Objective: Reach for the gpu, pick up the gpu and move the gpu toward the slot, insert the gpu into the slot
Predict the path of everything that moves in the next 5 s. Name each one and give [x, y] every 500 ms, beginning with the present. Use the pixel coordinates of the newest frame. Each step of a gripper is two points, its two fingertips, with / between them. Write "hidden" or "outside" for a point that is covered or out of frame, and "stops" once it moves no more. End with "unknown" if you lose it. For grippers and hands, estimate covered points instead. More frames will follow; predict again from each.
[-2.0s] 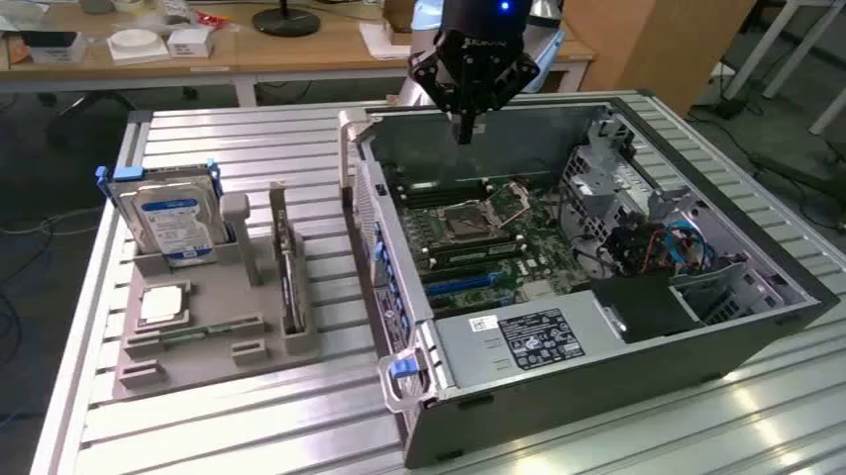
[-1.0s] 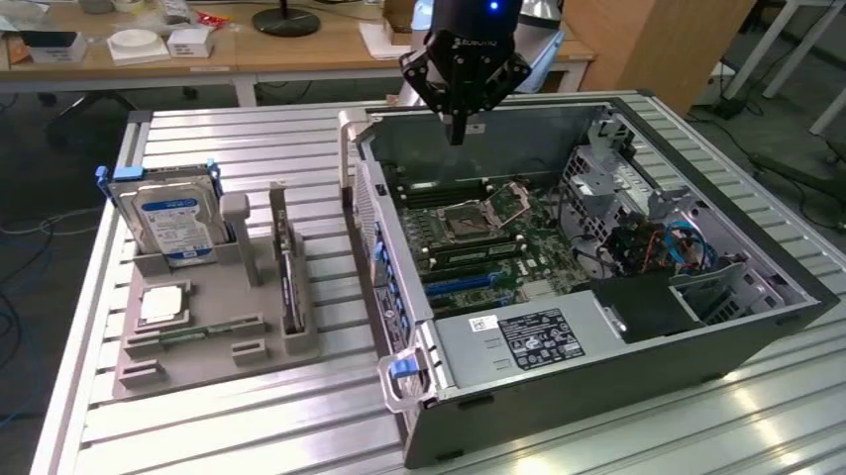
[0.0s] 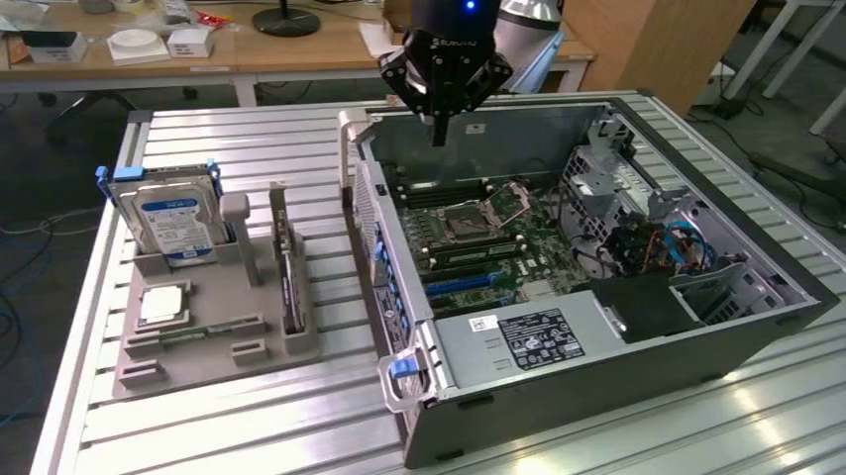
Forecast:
gripper: [434, 145]/[434, 145] [428, 145]/[428, 145] [419, 146]/[419, 146] [409, 147]/[409, 147] [399, 148]/[399, 148] [389, 149]/[388, 149] [378, 149]/[378, 150] [370, 150]/[370, 150] [363, 151]/[363, 151] [354, 153]/[353, 153] [344, 154]/[344, 154]

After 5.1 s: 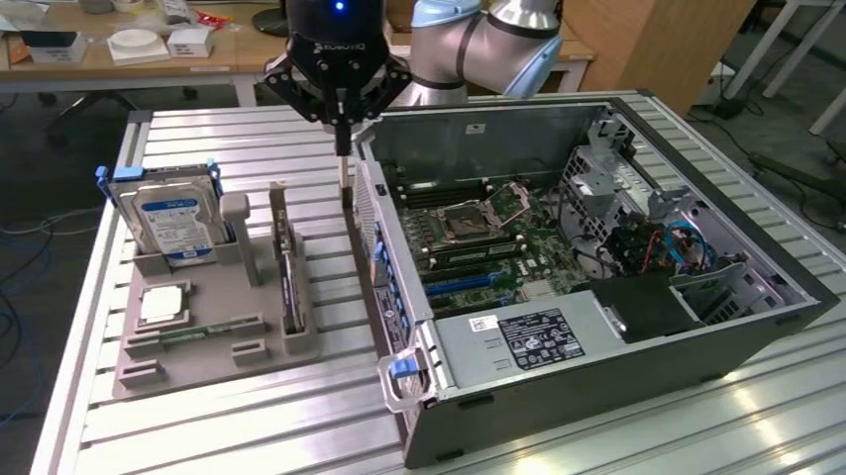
gripper: [343, 154]/[343, 154] [335, 155]/[335, 155] [326, 157]/[326, 157] [317, 158]/[317, 158] [308, 160]/[308, 160] [299, 161]/[299, 161] [292, 163]/[292, 163] [286, 164]/[286, 164] [279, 165]/[279, 165] [271, 166]/[270, 166] [264, 167]/[264, 167]

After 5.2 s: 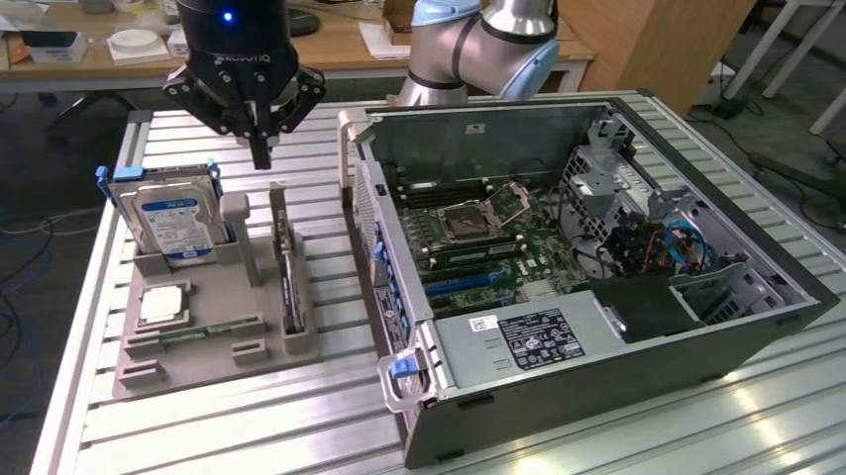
gripper: [264, 167]/[263, 167] [264, 167]/[263, 167] [264, 167]/[263, 167] [275, 167]/[252, 168] [283, 166]/[241, 167] [285, 165]/[238, 169] [285, 169]/[239, 173] [286, 174]/[240, 179] [287, 180]/[242, 185] [288, 185]/[243, 190] [290, 191]/[245, 196]

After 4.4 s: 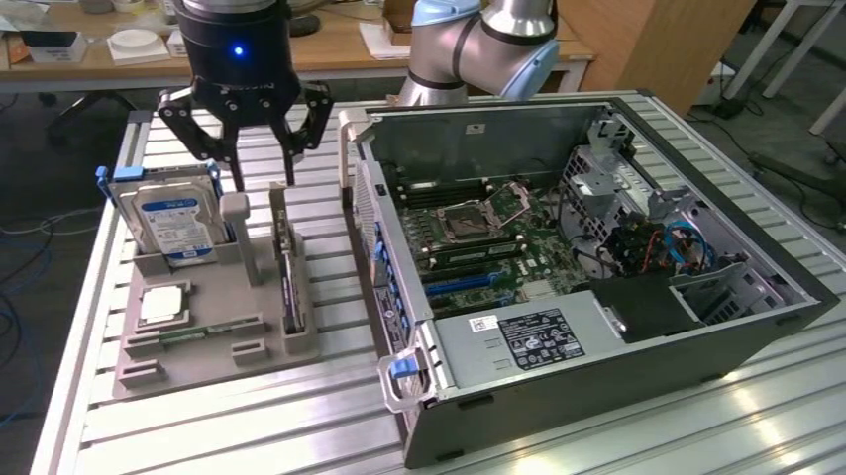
gripper: [288, 184]/[243, 189] [289, 190]/[244, 195] [291, 196]/[247, 202] [293, 202]/[250, 207] [293, 204]/[250, 209] [294, 209]/[251, 214] [295, 214]/[253, 219] [298, 216]/[256, 222] [300, 220]/[259, 225] [301, 224]/[260, 230] [302, 230]/[261, 236]

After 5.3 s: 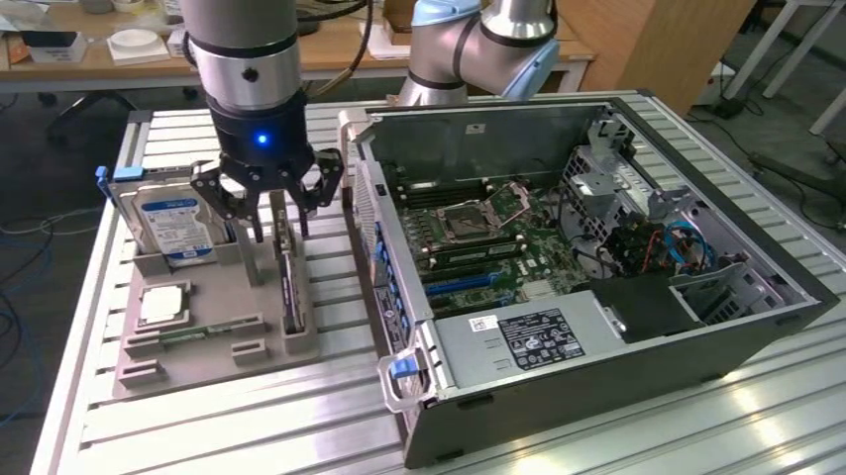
gripper: [302, 233]/[262, 239] [303, 238]/[263, 243] [302, 241]/[263, 247] [301, 245]/[262, 251] [301, 250]/[262, 255] [301, 254]/[262, 260] [301, 259]/[263, 264] [302, 262]/[263, 267] [302, 264]/[264, 270] [303, 269]/[265, 274] [303, 273]/[266, 279]

